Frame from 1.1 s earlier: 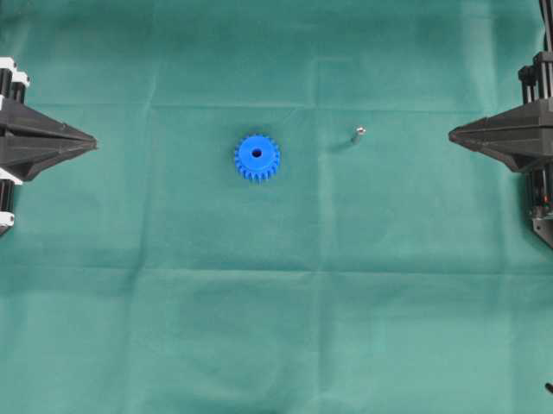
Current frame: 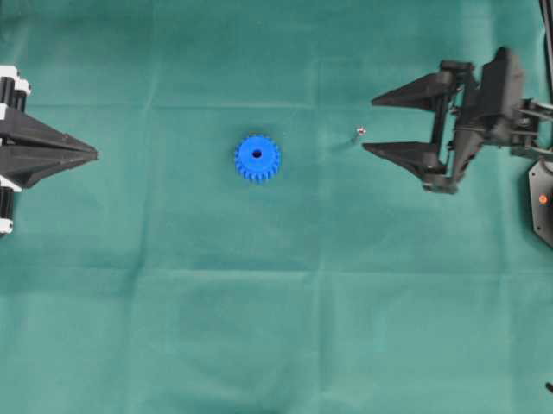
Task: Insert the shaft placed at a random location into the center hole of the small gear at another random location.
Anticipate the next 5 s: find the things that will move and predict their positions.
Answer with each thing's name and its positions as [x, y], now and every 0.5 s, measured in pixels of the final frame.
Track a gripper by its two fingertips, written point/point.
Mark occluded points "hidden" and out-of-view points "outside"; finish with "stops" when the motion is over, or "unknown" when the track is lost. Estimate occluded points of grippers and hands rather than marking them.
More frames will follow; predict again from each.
small metal shaft: [358, 135] [358, 135] [358, 135] [357, 133] [357, 126] [352, 122] [304, 133] [259, 142] [256, 144] [257, 148] [257, 151]
robot's right gripper: [360, 145]/[368, 96] [348, 150]/[358, 108] [349, 144]/[357, 115] [351, 131]/[353, 124] [352, 120]/[354, 113] [347, 115]/[349, 108] [296, 130]/[298, 122] [251, 139]/[252, 132] [245, 140]/[246, 132] [245, 145]/[246, 138] [246, 149]/[247, 142]

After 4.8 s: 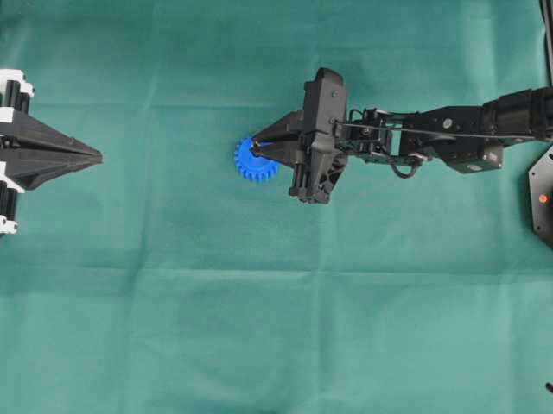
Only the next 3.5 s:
robot's right gripper: [246, 147]/[247, 140] [246, 150]/[247, 144] [246, 151]/[248, 144] [247, 151]/[248, 143] [244, 166]/[251, 125] [243, 157]/[250, 115] [252, 154]/[259, 111] [293, 154]/[300, 109]

